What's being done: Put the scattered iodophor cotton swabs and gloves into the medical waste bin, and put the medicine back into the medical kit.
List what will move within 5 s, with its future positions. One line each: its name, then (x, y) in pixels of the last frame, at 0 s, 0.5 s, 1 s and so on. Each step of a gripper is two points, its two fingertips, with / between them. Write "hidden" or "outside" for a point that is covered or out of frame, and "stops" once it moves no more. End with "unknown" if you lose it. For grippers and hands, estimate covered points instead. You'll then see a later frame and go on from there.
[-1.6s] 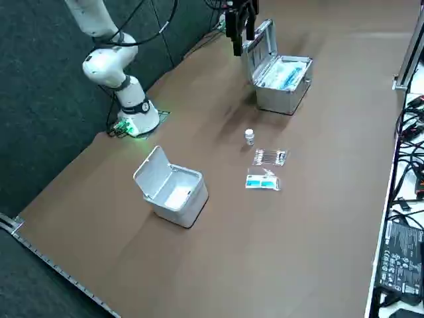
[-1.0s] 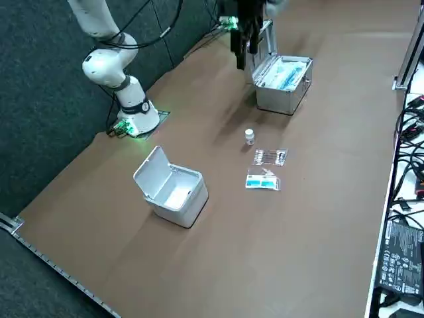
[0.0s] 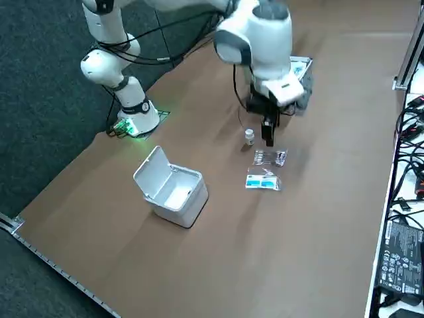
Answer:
blue and white glove packet: (263, 180) (263, 180) (263, 180) (263, 181) (262, 181) (262, 181) (242, 174) (218, 165) (198, 168) (182, 184) (177, 194)
black robot gripper: (270, 146)/(266, 138) (273, 162)/(270, 154) (277, 178)/(274, 170) (276, 181)/(274, 174) (275, 182)/(273, 177) (274, 183)/(273, 179) (254, 174)/(253, 170) (230, 163)/(229, 159) (210, 167)/(209, 163) (194, 187)/(193, 181) (213, 174)/(212, 167)

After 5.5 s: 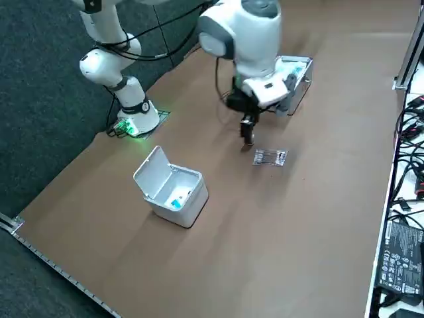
clear cotton swab packet: (270, 157) (270, 157) (270, 157) (270, 157) (270, 157) (269, 156) (268, 154) (266, 153) (253, 149) (223, 152) (199, 177)
black robot gripper: (248, 144)/(247, 137) (273, 147)/(278, 139) (281, 151)/(286, 143) (285, 155)/(291, 147) (289, 160)/(295, 150) (288, 160)/(293, 153) (287, 160)/(289, 155) (282, 158)/(283, 155) (265, 154)/(267, 151) (233, 157)/(236, 154) (203, 176)/(205, 171)

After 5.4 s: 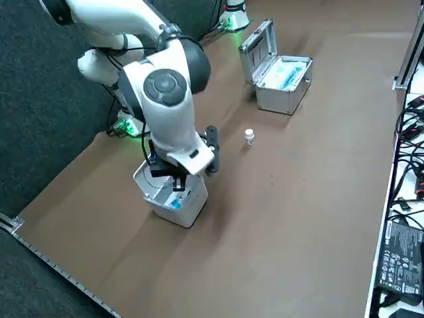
black robot gripper: (178, 192)/(180, 185) (203, 176)/(206, 170) (226, 159)/(229, 153) (234, 139)/(238, 130) (242, 119)/(248, 108) (247, 109)/(255, 96) (248, 119)/(256, 105) (248, 129)/(256, 114) (248, 133)/(255, 120) (247, 138)/(254, 125) (247, 141)/(254, 130)

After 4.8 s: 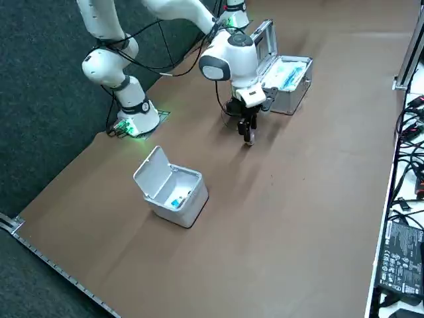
small white medicine bottle: (249, 137) (249, 137) (250, 137) (259, 120) (269, 103) (278, 88) (288, 76) (297, 64) (301, 62) (303, 64) (302, 65)
black robot gripper: (247, 141)/(254, 129) (248, 141)/(253, 131) (248, 140)/(252, 133) (258, 123)/(262, 116) (267, 105)/(271, 98) (277, 90)/(281, 83) (287, 78)/(290, 72) (296, 67)/(300, 60) (301, 64)/(304, 57) stops

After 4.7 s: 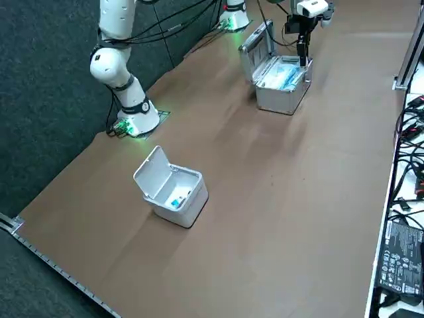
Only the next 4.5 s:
black robot gripper: (303, 66)/(306, 60) (300, 67)/(304, 61) (298, 69)/(301, 62) (296, 69)/(300, 62) (297, 67)/(302, 59) (299, 66)/(304, 55) (294, 61)/(300, 49) (276, 51)/(285, 39) (258, 41)/(269, 28) (249, 36)/(261, 23)

